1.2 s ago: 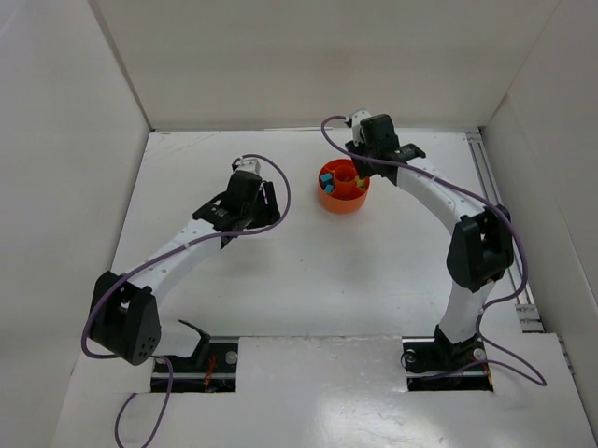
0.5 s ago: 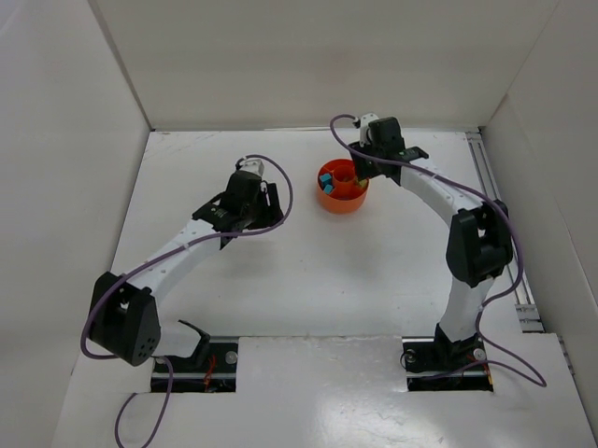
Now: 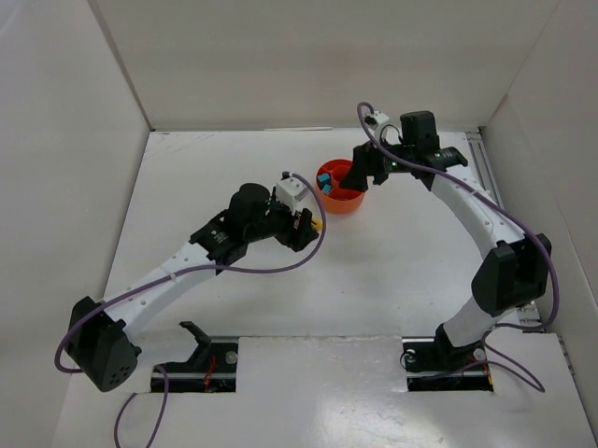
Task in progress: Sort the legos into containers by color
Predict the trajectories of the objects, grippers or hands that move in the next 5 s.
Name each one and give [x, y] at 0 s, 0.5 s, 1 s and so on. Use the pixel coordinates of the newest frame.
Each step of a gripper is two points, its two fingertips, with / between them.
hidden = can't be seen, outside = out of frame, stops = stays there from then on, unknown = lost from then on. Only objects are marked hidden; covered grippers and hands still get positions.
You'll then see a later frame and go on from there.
yellow lego brick: [316, 224] [336, 236] [340, 233] [360, 188] [351, 144] [340, 146] [333, 153] hidden [349, 166] [349, 166] hidden
purple lego brick: hidden hidden hidden hidden hidden hidden hidden hidden hidden [322, 194] [332, 204]
robot's left gripper: [303, 219]/[317, 232] [322, 224]/[334, 242] [324, 219]/[337, 237] [314, 231]/[328, 247] [276, 211]/[294, 217] [277, 205]/[295, 208] [277, 208]/[295, 212] [275, 210]/[293, 213] [276, 210]/[294, 214] [299, 189]/[313, 187] [325, 196]/[332, 198]
robot's right gripper: [338, 185]/[353, 174] [332, 225]/[339, 220] [327, 229]/[330, 229] [353, 196]/[355, 196] [347, 149]/[351, 145] [338, 151]/[342, 145] [330, 162]/[335, 155] [329, 163]/[336, 153] [332, 157]/[343, 142] [340, 178]/[352, 153] [324, 205]/[335, 174]

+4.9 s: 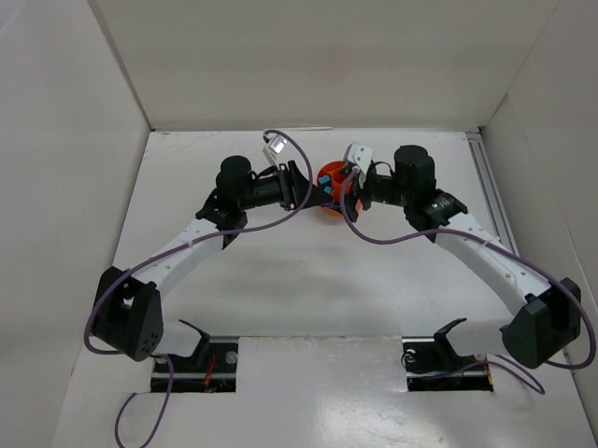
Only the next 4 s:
purple lego brick: [332, 203] [334, 204] hidden [336, 187] [345, 187] [347, 191] hidden [350, 197] [350, 197]
robot's left gripper: [324, 196]/[332, 197] [325, 196]/[331, 197] [324, 192]/[331, 192] [322, 192]/[334, 193] [271, 190]/[297, 179] [237, 205]/[266, 191] [235, 207]/[264, 193] [228, 212]/[258, 197] [198, 221]/[226, 198]
robot's right gripper: [325, 204]/[336, 174] [317, 208]/[327, 177] [318, 199]/[321, 188] [332, 187]/[335, 180] [348, 180]/[351, 175] [346, 185]/[348, 181] [340, 192]/[345, 183] [351, 176]/[372, 150] [409, 195]/[443, 185]

